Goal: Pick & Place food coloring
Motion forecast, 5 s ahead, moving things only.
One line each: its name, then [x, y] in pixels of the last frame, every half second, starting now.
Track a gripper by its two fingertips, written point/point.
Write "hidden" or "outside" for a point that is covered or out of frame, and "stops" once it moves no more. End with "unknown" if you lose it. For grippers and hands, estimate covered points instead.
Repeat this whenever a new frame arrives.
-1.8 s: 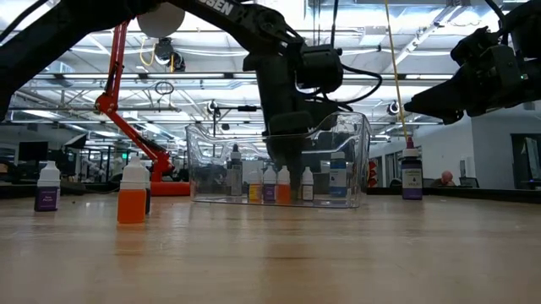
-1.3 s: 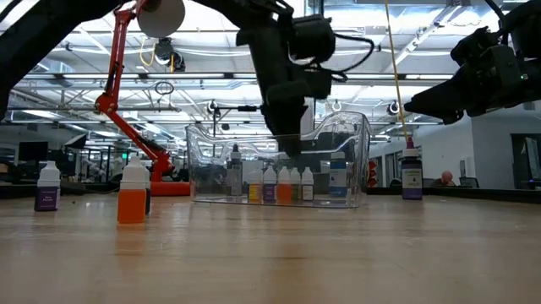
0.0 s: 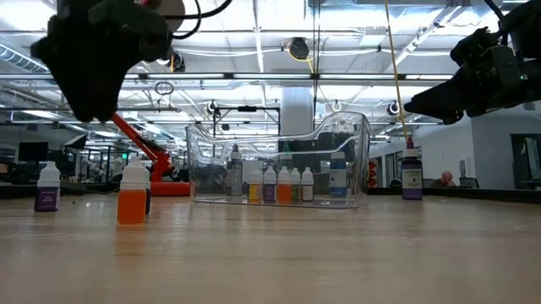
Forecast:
purple food coloring bottle: [47, 187] [47, 187] [47, 187] [41, 187] [33, 187] [35, 187] [36, 188] [59, 172] [162, 101] [235, 98] [248, 143]
robot's left gripper: [92, 127]/[109, 125] [48, 165]/[67, 167] [50, 167]/[70, 168] [42, 173]/[62, 175] [36, 185]/[54, 189] [30, 186]/[49, 189] [30, 186]/[45, 189] [44, 186]/[49, 187] [176, 82]/[179, 80] [237, 104]/[240, 102] [251, 145]/[254, 144]

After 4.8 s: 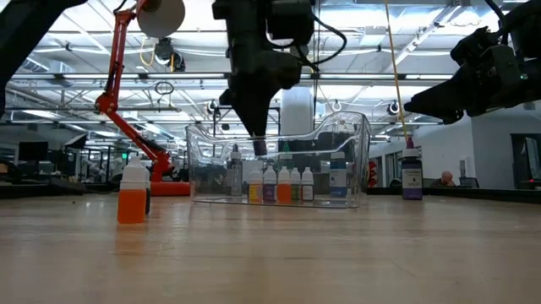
purple food coloring bottle: [259, 140] [232, 148] [231, 167] [231, 180] stops
robot's left gripper: [256, 139]/[259, 138] [230, 143]/[232, 143] [228, 162]/[231, 162] [229, 180]/[232, 180] [228, 181]/[235, 181] [228, 152]/[241, 149] [205, 75]/[216, 62] [146, 116]/[166, 112] [126, 165]/[154, 162] [121, 185]/[146, 185] [130, 186]/[156, 183]

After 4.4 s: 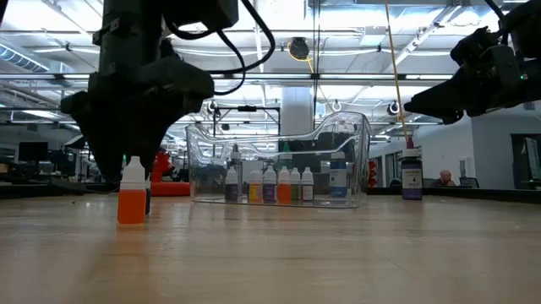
blue food coloring bottle: [139, 189] [139, 189] [139, 189] [139, 189] [160, 168] [232, 87] [270, 108] hidden hidden [273, 183] [275, 183]
robot's left gripper: [117, 183]/[143, 183] [131, 186]/[156, 183] [130, 186]/[155, 183] [132, 186]/[153, 183] [145, 182]/[149, 181] [241, 39]/[244, 35] [272, 110]/[275, 108] [278, 167]/[280, 167] [276, 176]/[278, 176] [271, 184]/[275, 183] [273, 183]/[280, 182]

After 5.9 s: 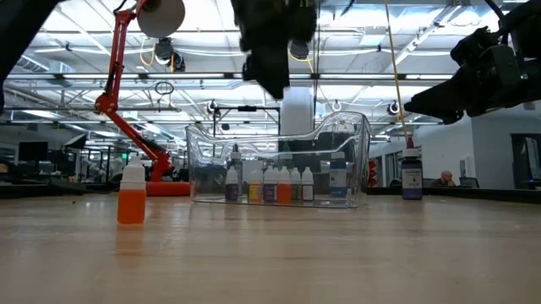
robot's left gripper: [284, 102]/[289, 92] [232, 66]/[236, 40] [134, 116]/[153, 106] [140, 176]/[155, 170] [132, 176]/[146, 170] [142, 177]/[153, 173] [137, 176]/[148, 172] [125, 185]/[133, 182] [132, 188]/[138, 188] [124, 188]/[128, 187] [132, 188]/[135, 188]

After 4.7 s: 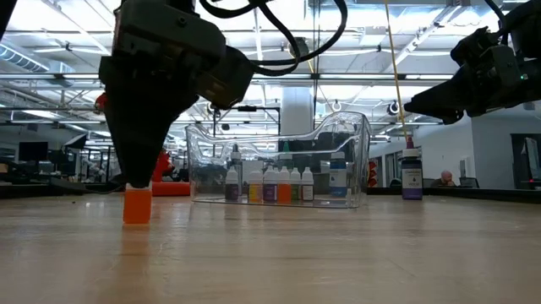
orange food coloring bottle: [138, 192] [135, 192] [137, 192] [208, 92] [237, 88] [235, 145] [238, 165] [247, 161] [249, 162] [250, 166] [251, 175]
robot's left gripper: [130, 188]/[133, 188] [134, 188]/[139, 188] [141, 188]/[142, 188] [201, 112]/[202, 109] [241, 79]/[243, 77] [240, 150]/[242, 148] [235, 175]/[236, 174] [246, 169]/[248, 167] [254, 159]/[255, 158] [255, 166]/[257, 165] [254, 180]/[256, 179]

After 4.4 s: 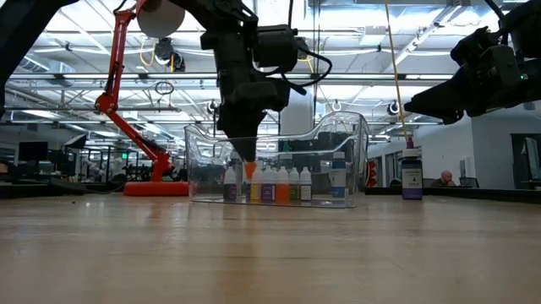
orange food coloring bottle: [249, 165] [250, 174] [252, 183] [253, 192] stops
yellow food coloring bottle: [255, 185] [257, 188] [259, 192] [261, 195] stops
violet food coloring bottle: [268, 185] [273, 188] [278, 192] [283, 195] [290, 197] stops
robot's left gripper: [252, 164]/[254, 164] [254, 180]/[256, 179] [254, 180]/[257, 179] [263, 155]/[270, 150] [210, 121]/[215, 119] [117, 116]/[131, 117] [18, 153]/[43, 156] outside/[4, 153] outside outside outside

